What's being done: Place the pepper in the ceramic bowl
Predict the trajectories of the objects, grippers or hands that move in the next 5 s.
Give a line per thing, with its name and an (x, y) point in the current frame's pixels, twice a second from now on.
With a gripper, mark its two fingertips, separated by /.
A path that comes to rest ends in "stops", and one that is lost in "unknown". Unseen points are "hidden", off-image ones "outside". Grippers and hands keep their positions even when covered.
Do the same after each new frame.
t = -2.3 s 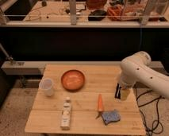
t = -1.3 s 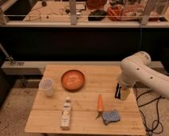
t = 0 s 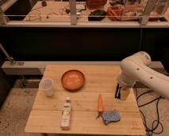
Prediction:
robot's right gripper: (122, 98)/(116, 79) (122, 98)/(116, 79) (122, 98)/(116, 79) (121, 98)/(114, 79) (118, 98)/(109, 81) (114, 99)/(103, 82) (111, 100)/(100, 84) (109, 101)/(97, 86) (108, 102)/(95, 88) (107, 104)/(93, 91) (107, 105)/(92, 93)

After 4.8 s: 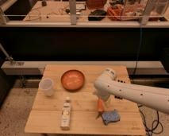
orange carrot-shaped pepper: (100, 105) (100, 105) (100, 105) (100, 105) (100, 105) (100, 105) (98, 102) (97, 99) (95, 97) (93, 92) (91, 86)
blue sponge: (111, 117) (111, 117) (111, 117) (111, 117) (111, 117) (111, 116) (110, 114) (110, 112) (110, 110) stops
robot's right gripper: (107, 105)/(92, 92) (107, 106)/(92, 95) (107, 108)/(92, 97) (107, 110)/(92, 99) (106, 110)/(90, 100) (103, 109)/(91, 101) (98, 105)/(95, 103) (96, 99)/(95, 99) (93, 96)/(92, 95) (91, 91)/(90, 91) (89, 86)/(88, 86)

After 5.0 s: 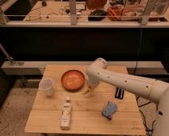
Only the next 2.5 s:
orange carrot-shaped pepper: (91, 86) (89, 82) (87, 79) (86, 77) (85, 76) (84, 75)
robot's right gripper: (89, 86)/(88, 86) (87, 83)/(86, 82) (85, 80)/(84, 79) (84, 77)/(83, 77) (83, 76)/(82, 76) (82, 76)/(81, 75)

